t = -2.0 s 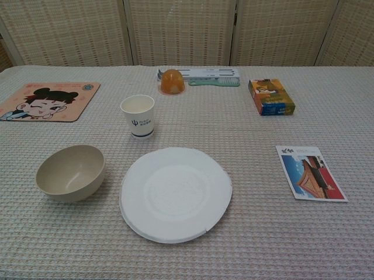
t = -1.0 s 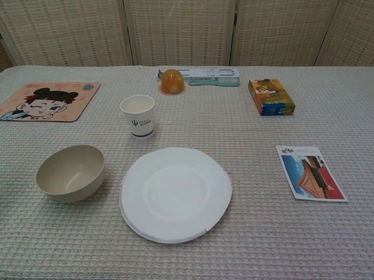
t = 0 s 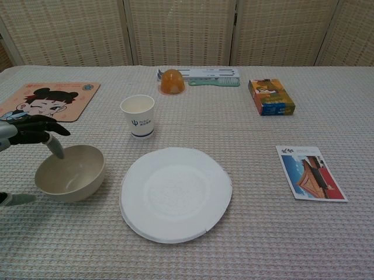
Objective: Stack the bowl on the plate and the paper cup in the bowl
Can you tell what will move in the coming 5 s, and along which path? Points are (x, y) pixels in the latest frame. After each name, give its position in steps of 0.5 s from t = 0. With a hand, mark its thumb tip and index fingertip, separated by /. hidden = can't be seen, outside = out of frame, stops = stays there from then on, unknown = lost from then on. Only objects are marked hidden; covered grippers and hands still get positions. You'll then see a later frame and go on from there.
beige bowl: (71, 173) (71, 173) (73, 171) (73, 171) (74, 166) (72, 159) (102, 154) (142, 157) (167, 164) (172, 172) (171, 175)
five-fingered robot hand: (34, 198)/(62, 157) (49, 197)/(64, 171) (57, 197)/(61, 182) (62, 198)/(59, 188) (63, 191)/(60, 183) (60, 187)/(56, 179) (87, 182)/(85, 175) (126, 183)/(124, 176) (150, 189)/(150, 183) (155, 198)/(155, 192) (156, 201)/(157, 194)

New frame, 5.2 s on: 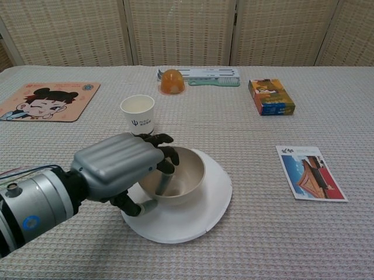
five-fingered robot hand: (157, 202)/(158, 194) (148, 202)/(166, 175) (113, 161)/(138, 123) (97, 125)/(124, 89) (110, 116)/(139, 84) (123, 115)/(152, 86) (127, 118)/(156, 92) (126, 121)/(154, 99) (124, 121)/(149, 101) (123, 122)/(146, 101) (127, 120)/(149, 97)

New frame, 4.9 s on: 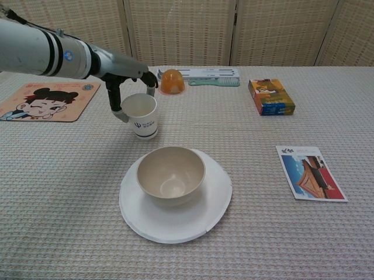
white paper cup: (141, 116) (136, 105) (132, 107) (144, 120) (151, 135) (163, 153) (169, 163) (172, 167) stops
five-fingered robot hand: (128, 121)/(150, 99) (122, 113)/(145, 87) (115, 116)/(140, 82) (128, 131)/(151, 93) (136, 149)/(157, 110) (148, 165)/(168, 128) (156, 175)/(174, 139) (161, 179)/(180, 144) (164, 180)/(192, 131) (126, 131)/(159, 72) outside

